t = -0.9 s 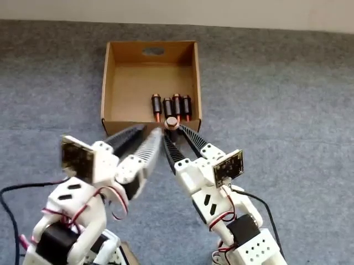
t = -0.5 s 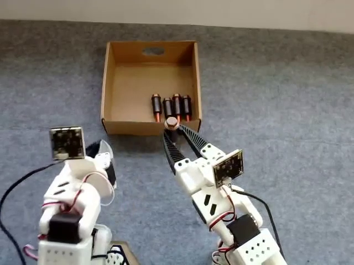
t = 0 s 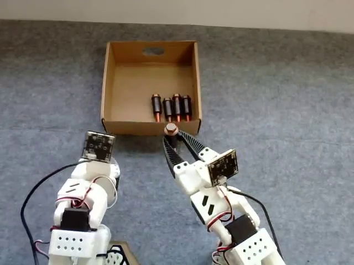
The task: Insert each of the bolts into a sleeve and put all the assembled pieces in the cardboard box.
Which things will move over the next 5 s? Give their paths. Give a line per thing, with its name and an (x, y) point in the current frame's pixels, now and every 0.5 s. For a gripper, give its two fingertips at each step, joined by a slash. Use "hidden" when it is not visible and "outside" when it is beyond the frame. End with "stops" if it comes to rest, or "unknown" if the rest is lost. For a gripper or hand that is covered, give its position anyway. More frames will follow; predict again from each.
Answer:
black sleeve with copper bolt: (172, 136) (169, 110) (166, 84) hidden hidden hidden hidden hidden hidden hidden (149, 108)
left gripper: (108, 158)/(112, 158) (109, 161)/(113, 160) (110, 163)/(113, 163) (108, 164)/(111, 163) (106, 165)/(109, 164) (103, 165)/(107, 165) (101, 166)/(104, 165) (98, 166)/(102, 165) stops
right gripper: (164, 137)/(178, 131) (161, 113)/(175, 107) (158, 88)/(172, 82) (156, 88)/(170, 83) (155, 88)/(167, 84) (154, 90)/(165, 86) (150, 96)/(161, 93) (147, 102)/(158, 99) (144, 106)/(156, 103) (147, 101)/(162, 98) (160, 93)/(175, 90)

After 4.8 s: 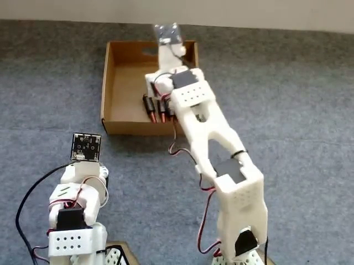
left gripper: (97, 166)/(100, 166) (97, 166)/(100, 166) (97, 166)/(100, 166) (97, 166)/(100, 166) (97, 166)/(100, 166) (112, 165)/(115, 165) (108, 189)/(112, 189) (107, 190)/(110, 190) (103, 191)/(106, 191) (96, 191)/(99, 191) (93, 190)/(96, 190)
right gripper: (154, 93)/(169, 89) (170, 93)/(184, 90) (192, 114)/(203, 111) (208, 148)/(216, 146) (204, 160)/(209, 159) (209, 185)/(213, 184) (210, 188)/(214, 187) (212, 186)/(216, 185) (215, 184)/(219, 183) stops

